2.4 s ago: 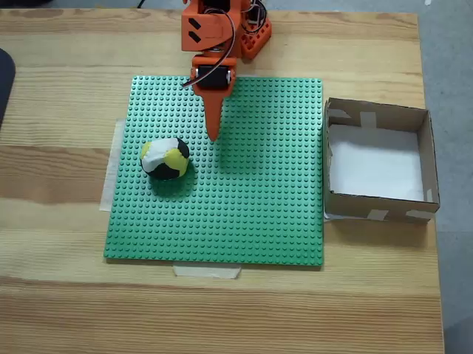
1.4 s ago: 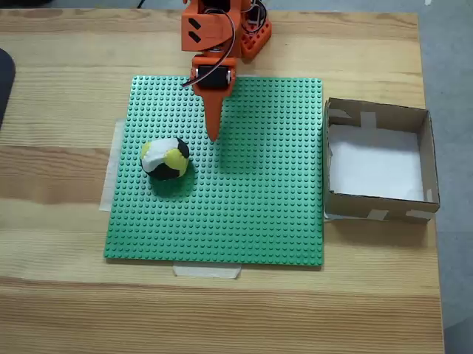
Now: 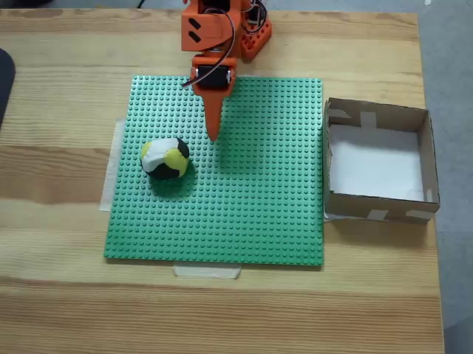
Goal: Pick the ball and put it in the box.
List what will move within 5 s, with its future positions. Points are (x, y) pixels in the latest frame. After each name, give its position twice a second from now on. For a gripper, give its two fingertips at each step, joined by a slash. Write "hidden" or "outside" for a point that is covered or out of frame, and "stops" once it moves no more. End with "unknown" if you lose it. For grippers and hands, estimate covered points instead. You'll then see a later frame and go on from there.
orange robot gripper: (213, 140)/(214, 137) (213, 140)/(214, 137) (213, 140)/(214, 137) (212, 140)/(213, 137) (212, 139)/(212, 136) (211, 138)/(212, 135) (210, 136)/(210, 133) (206, 126)/(206, 123) (179, 123)/(184, 112) (165, 125)/(178, 103) (157, 126)/(173, 103)

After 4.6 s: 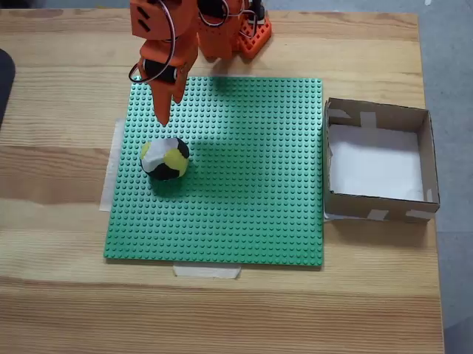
yellow, black and white ball: (165, 159) (165, 159) (165, 159) (165, 159) (164, 160) (164, 160) (165, 159) (167, 158) (169, 155) (172, 153) (233, 146)
orange robot gripper: (163, 125)/(178, 102) (155, 126)/(172, 103) (156, 133)/(174, 105) (151, 151)/(170, 119) (145, 169)/(166, 133) (145, 179)/(164, 142) (154, 176)/(167, 145) (162, 173)/(170, 146) (167, 169)/(173, 143) (171, 165)/(177, 140) (238, 157)/(233, 133)

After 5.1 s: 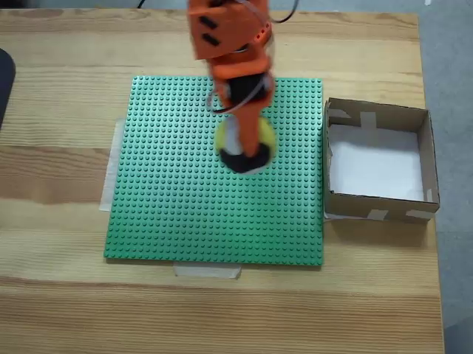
yellow, black and white ball: (245, 145) (342, 114) (365, 114) (383, 127) (388, 146) (385, 165) stops
orange robot gripper: (251, 156)/(244, 132) (353, 122)/(333, 103) (377, 121)/(353, 104) (395, 132)/(370, 116) (400, 138)/(375, 123) (399, 139)/(372, 125) (333, 145)/(317, 135) (266, 150)/(262, 145) (238, 148)/(237, 144) (220, 144)/(220, 141) (206, 140)/(206, 138)

